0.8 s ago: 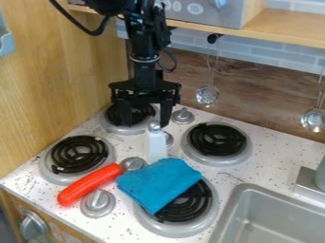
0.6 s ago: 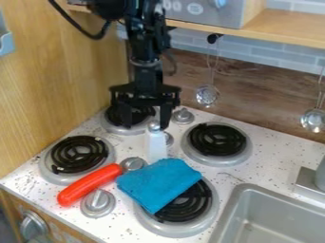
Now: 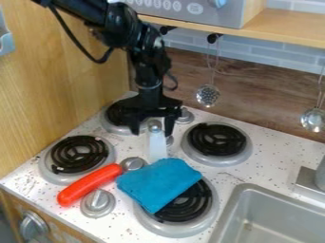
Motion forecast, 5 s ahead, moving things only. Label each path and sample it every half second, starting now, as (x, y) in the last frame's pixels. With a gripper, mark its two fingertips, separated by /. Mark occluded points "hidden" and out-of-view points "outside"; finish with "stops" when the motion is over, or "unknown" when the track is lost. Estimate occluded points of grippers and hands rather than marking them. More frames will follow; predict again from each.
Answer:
white salt shaker: (157, 143) (157, 143) (157, 143) (157, 143) (155, 144) (161, 144) (192, 145) (220, 144) (235, 146) (237, 151) (240, 157)
black robot gripper: (136, 135)/(168, 136) (133, 131)/(165, 130) (137, 135)/(167, 131) (139, 144)/(168, 138) (144, 146)/(165, 142) (149, 146)/(171, 142) (180, 147)/(205, 145) (206, 145)/(234, 145) (222, 148)/(248, 149) (223, 154)/(251, 155) (225, 161)/(254, 162)

